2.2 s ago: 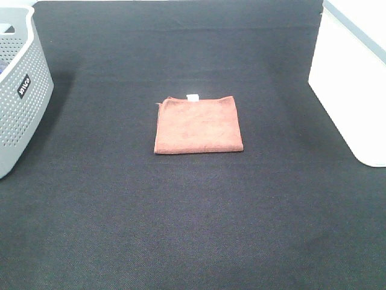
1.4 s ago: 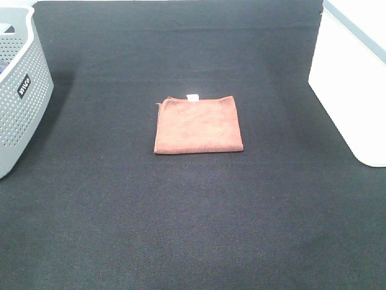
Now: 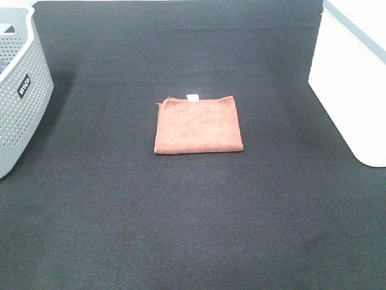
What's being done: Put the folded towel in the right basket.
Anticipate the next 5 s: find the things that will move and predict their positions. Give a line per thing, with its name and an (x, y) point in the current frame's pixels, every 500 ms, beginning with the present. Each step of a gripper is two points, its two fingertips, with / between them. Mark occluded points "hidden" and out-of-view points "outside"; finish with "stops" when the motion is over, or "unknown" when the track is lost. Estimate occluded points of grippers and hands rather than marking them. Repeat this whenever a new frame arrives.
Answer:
black robot gripper: outside outside outside outside outside outside (302, 49)/(345, 61) (236, 88)/(271, 96) (221, 103)/(249, 112) (220, 108)/(239, 115) (220, 114)/(229, 117)

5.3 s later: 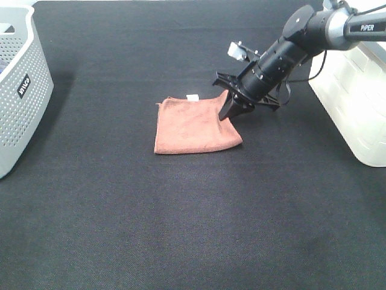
folded orange towel: (196, 125) (209, 103) (247, 46) (318, 15) (372, 13) (383, 30) (385, 43) hidden hidden hidden hidden
black robot gripper: (220, 117)/(223, 119) (220, 73)/(223, 75) outside outside outside outside outside outside outside outside outside

